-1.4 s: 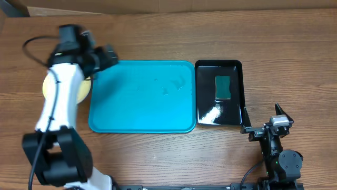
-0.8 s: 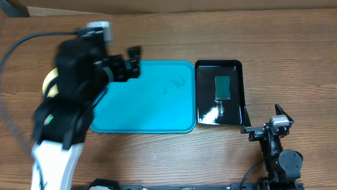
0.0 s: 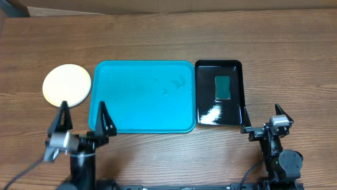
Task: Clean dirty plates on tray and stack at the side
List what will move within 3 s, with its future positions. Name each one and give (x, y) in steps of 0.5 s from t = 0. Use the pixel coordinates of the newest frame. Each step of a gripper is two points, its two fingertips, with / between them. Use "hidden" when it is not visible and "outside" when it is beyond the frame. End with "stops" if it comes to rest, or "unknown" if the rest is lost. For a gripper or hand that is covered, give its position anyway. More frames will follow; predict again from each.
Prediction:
robot's left gripper: (67, 100)/(101, 100) (77, 103)/(107, 104) (92, 114)/(117, 109) stops

